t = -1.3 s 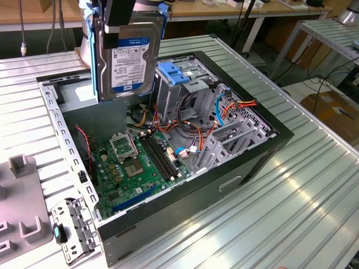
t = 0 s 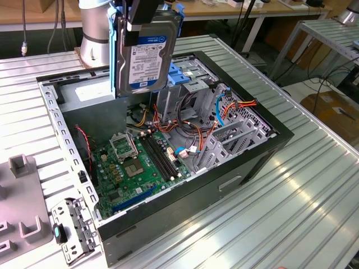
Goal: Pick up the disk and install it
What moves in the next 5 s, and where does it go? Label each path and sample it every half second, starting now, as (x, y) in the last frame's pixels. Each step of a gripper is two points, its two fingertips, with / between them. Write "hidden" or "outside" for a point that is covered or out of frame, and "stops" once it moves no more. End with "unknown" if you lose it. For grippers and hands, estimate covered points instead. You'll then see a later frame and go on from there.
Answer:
hard disk in blue caddy: (145, 52) (145, 51) (146, 51) (146, 51) (150, 55) (155, 62) (161, 69) (165, 69) (175, 68) (183, 67) (190, 66)
gripper: (125, 36)/(132, 46) (126, 36)/(133, 45) (126, 36)/(133, 45) (126, 36)/(133, 46) (129, 39)/(136, 49) (134, 46)/(142, 56) (141, 54)/(149, 65) (147, 54)/(155, 65) (157, 53)/(165, 63) (168, 51)/(176, 61) (173, 50)/(182, 60)

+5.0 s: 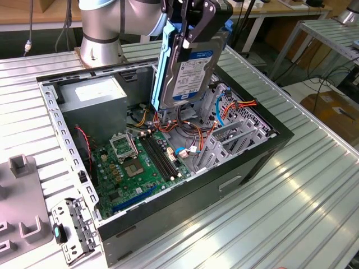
hard disk in blue caddy: (190, 66) (191, 66) (191, 67) (192, 67) (193, 68) (194, 68) (199, 70) (205, 72) (213, 74) (222, 76) (230, 78)
gripper: (173, 50)/(182, 60) (174, 50)/(183, 60) (174, 50)/(183, 60) (176, 52)/(185, 62) (177, 53)/(186, 63) (178, 53)/(187, 63) (183, 53)/(193, 63) (192, 63)/(201, 74) (199, 67)/(209, 78) (209, 65)/(219, 76) (219, 63)/(230, 73)

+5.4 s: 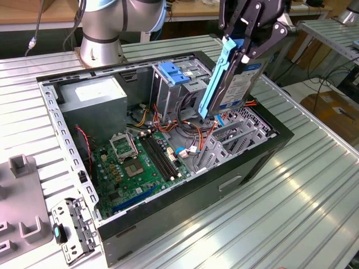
hard disk in blue caddy: (238, 76) (246, 82) (250, 85) (251, 86) (251, 88) (252, 89) (253, 90) (253, 91) (252, 94) (251, 96) (251, 98)
gripper: (225, 62)/(235, 72) (234, 61)/(244, 71) (240, 73)/(251, 83) (240, 73)/(251, 83) (241, 74)/(251, 84) (242, 75)/(252, 86) (244, 76)/(254, 86) (243, 78)/(253, 88) (242, 81)/(253, 90) (241, 84)/(252, 94) (241, 86)/(251, 96)

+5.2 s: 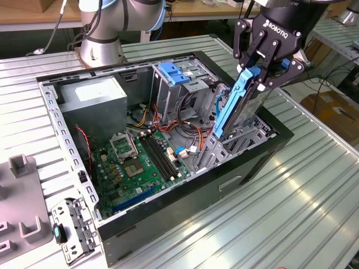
hard disk in blue caddy: (251, 98) (251, 99) (251, 101) (250, 101) (250, 102) (250, 103) (250, 103) (246, 109) (227, 140) (224, 146) (224, 146)
gripper: (241, 86)/(251, 96) (241, 87)/(252, 97) (241, 89)/(252, 99) (241, 90)/(251, 100) (240, 90)/(250, 100) (239, 91)/(249, 101) (239, 91)/(249, 101) (239, 91)/(249, 101) (236, 90)/(251, 105) (234, 96)/(248, 109) (239, 110)/(240, 110)

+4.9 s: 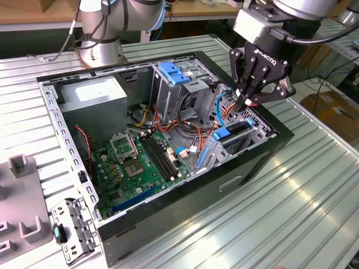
gripper: (239, 107)/(241, 110) (239, 114)/(239, 114) (237, 119)/(237, 119) (236, 120)/(236, 120) (236, 120)/(236, 120) (236, 120)/(236, 120) (238, 120)/(238, 120) (241, 118)/(242, 118) (242, 118)/(242, 118) (243, 117)/(243, 117) (249, 114)/(249, 114)

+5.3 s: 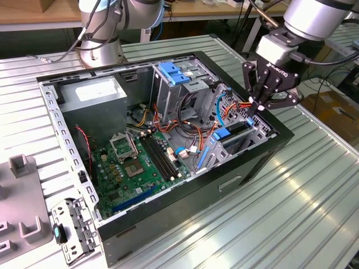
gripper: (252, 112)/(253, 113) (255, 111)/(255, 111) (256, 110)/(256, 110) (258, 108)/(258, 108) (259, 107)/(259, 107) (262, 105)/(262, 105) (264, 104)/(265, 104) (265, 103)/(266, 103) (264, 103)/(267, 104) stops

